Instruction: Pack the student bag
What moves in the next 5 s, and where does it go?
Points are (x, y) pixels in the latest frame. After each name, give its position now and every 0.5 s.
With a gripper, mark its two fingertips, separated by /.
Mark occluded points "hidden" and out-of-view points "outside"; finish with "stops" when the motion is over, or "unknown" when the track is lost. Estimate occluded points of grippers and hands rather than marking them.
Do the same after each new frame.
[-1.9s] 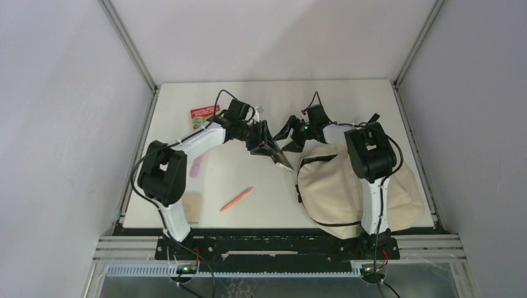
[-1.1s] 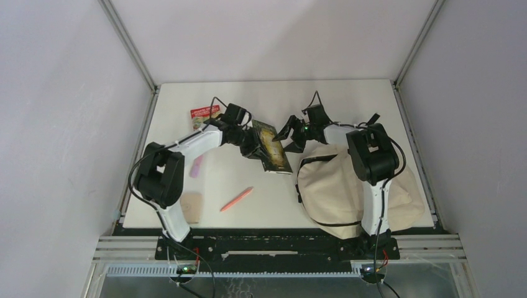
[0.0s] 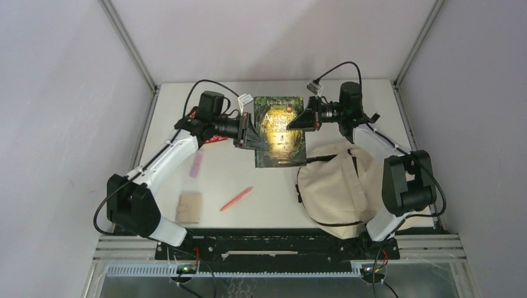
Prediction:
green and yellow book: (280, 132) (295, 115) (289, 112) (283, 110) (278, 113) (257, 121) (237, 130) (239, 135) (244, 141) (246, 147) (245, 150)
beige backpack: (359, 189) (359, 189) (359, 189) (359, 189) (359, 189) (359, 189) (359, 189) (343, 186) (328, 183) (331, 184) (333, 187)
robot's left gripper: (268, 149)/(269, 149) (254, 134)/(262, 130) (261, 131)/(263, 122) (266, 124)/(265, 118) (266, 121)/(266, 119) (229, 123)/(229, 122) (225, 137)/(226, 136) (225, 140)/(226, 139) (231, 146)/(232, 145) (233, 153)/(234, 152) (233, 154)/(234, 153)
robot's right gripper: (287, 128)/(287, 128) (301, 114)/(301, 114) (295, 102)/(295, 103) (289, 108)/(289, 109) (288, 114)/(288, 117) (302, 156)/(321, 162) (301, 192)/(322, 190) (308, 191)/(308, 191) (286, 156)/(286, 156) (294, 167)/(294, 167) (294, 166)/(294, 166)

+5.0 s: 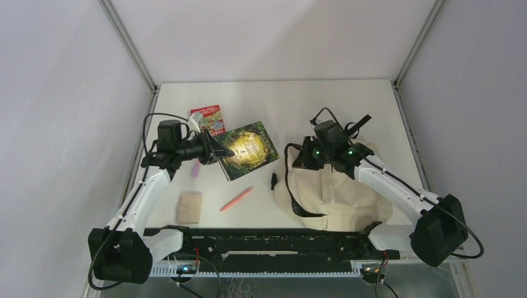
green and yellow book: (245, 151) (247, 153) (246, 155) (247, 155) (253, 154) (270, 159) (280, 173) (297, 175) hidden hidden hidden
robot's left gripper: (233, 154)/(234, 154) (235, 156)/(236, 155) (234, 158)/(235, 157) (233, 158)/(235, 157) (238, 158)/(240, 157) (257, 160)/(258, 160) (268, 170)/(269, 170) (287, 174)/(288, 173) (314, 169)/(315, 169) (311, 180)/(324, 173) (297, 183)/(313, 179)
robot's right gripper: (295, 165)/(295, 165) (289, 162)/(301, 163) (290, 170)/(290, 170) (299, 164)/(299, 164) (309, 156)/(309, 156) (316, 156)/(316, 156) (317, 156)/(317, 156) (313, 158)/(313, 158) stops

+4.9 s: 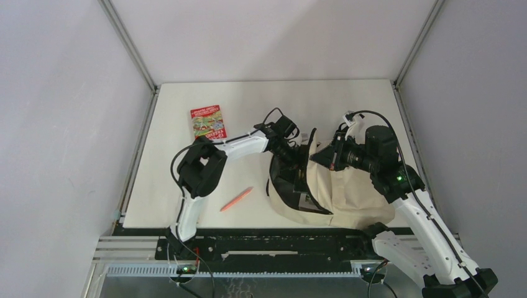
red paperback book: (208, 125) (208, 125) (208, 125) (208, 125) (208, 125) (208, 125) (208, 125) (208, 125) (211, 123) (229, 127) (249, 136)
beige backpack: (331, 184) (331, 184) (331, 184) (331, 184) (331, 184) (332, 186) (337, 187) (353, 188) stops
robot's left gripper: (297, 184)/(314, 180) (297, 176)/(309, 174) (303, 177)/(303, 177) (310, 174)/(311, 174) (300, 171)/(308, 171) (236, 147)/(245, 144) (200, 140)/(213, 135) (191, 140)/(203, 132) (198, 138)/(204, 134) (218, 136)/(218, 136) (242, 149)/(252, 141)
robot's right gripper: (311, 157)/(311, 157) (310, 158)/(310, 158) (309, 157)/(309, 157) (309, 158)/(309, 158) (309, 157)/(309, 157) (291, 168)/(291, 168) (304, 177)/(304, 177) (313, 176)/(327, 178) (308, 159)/(323, 161) (301, 153)/(315, 155) (278, 148)/(292, 150)

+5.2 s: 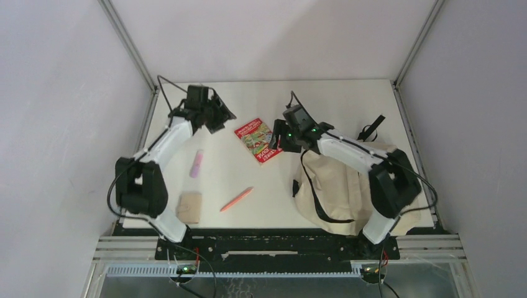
red paperback book: (259, 141) (260, 142) (259, 148) (256, 156) (255, 156) (256, 157) (255, 154) (251, 148) (251, 138) (251, 129) (248, 126)
robot's left gripper: (225, 126)/(235, 118) (236, 123)/(245, 118) (235, 148)/(242, 144) (234, 170)/(247, 166) (234, 136)/(246, 133) (239, 150)/(250, 147) (239, 151)/(247, 147) (223, 136)/(236, 129) (213, 163)/(228, 151) (220, 152)/(232, 142) (230, 144)/(236, 135)
robot's right gripper: (270, 147)/(284, 149) (269, 152)/(282, 154) (271, 148)/(284, 151) (268, 128)/(282, 130) (263, 159)/(278, 163) (261, 164)/(272, 171) (265, 161)/(265, 161) (261, 151)/(261, 151) (261, 134)/(261, 134) (261, 131)/(261, 131) (259, 128)/(259, 128)

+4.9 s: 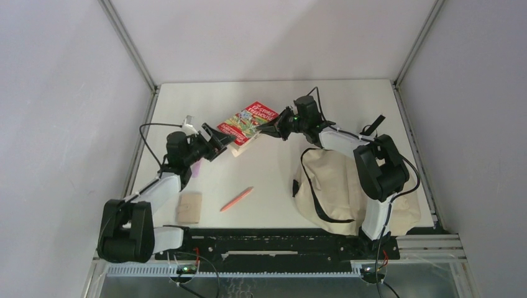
red paperback book: (248, 127) (248, 124) (244, 125) (258, 133) (265, 141) (264, 145) (270, 149) (285, 158) (309, 163) (332, 166) (332, 167)
beige backpack: (357, 189) (357, 189) (357, 189) (357, 189) (356, 188) (349, 186) (329, 180) stops
robot's left gripper: (226, 146)/(235, 137) (235, 137)/(236, 135) (232, 132)/(232, 132) (240, 141)/(240, 140) (246, 146)/(246, 146) (242, 147)/(242, 147) (246, 154)/(246, 153) (261, 159)/(262, 159) (290, 158)/(290, 157) (314, 169)/(321, 162) (284, 167)/(300, 161)
robot's right gripper: (260, 129)/(260, 129) (258, 127)/(258, 127) (273, 121)/(281, 128) (317, 161)/(333, 162) (311, 180)/(319, 179) (299, 159)/(299, 159) (326, 146)/(326, 146) (323, 153)/(323, 153) (321, 154)/(321, 154) stops

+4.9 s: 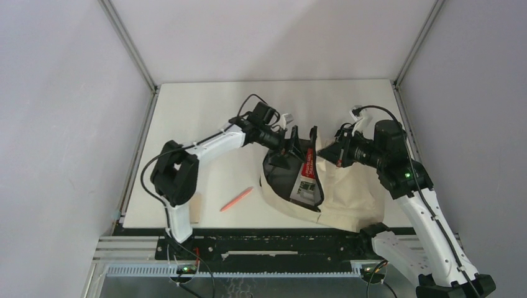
orange pen: (236, 199) (236, 199) (236, 199) (236, 199) (236, 199) (236, 199) (236, 199) (236, 199) (237, 197) (242, 177) (261, 165)
robot's left gripper: (291, 168)/(306, 161) (237, 152)/(254, 145) (216, 161)/(233, 153) (223, 164)/(241, 162) (226, 167)/(246, 167) (227, 167)/(247, 167) (213, 170)/(236, 170) (225, 189)/(245, 194) (237, 197)/(243, 198) (240, 182)/(240, 182) (261, 162)/(261, 162)
robot's right gripper: (319, 152)/(319, 152) (299, 154)/(299, 154) (264, 170)/(278, 165) (298, 155)/(306, 154) (332, 162)/(332, 162) (311, 170)/(311, 170) (313, 156)/(322, 156) (319, 142)/(330, 144) (324, 144)/(334, 145) (326, 153)/(337, 155) (320, 164)/(328, 165)

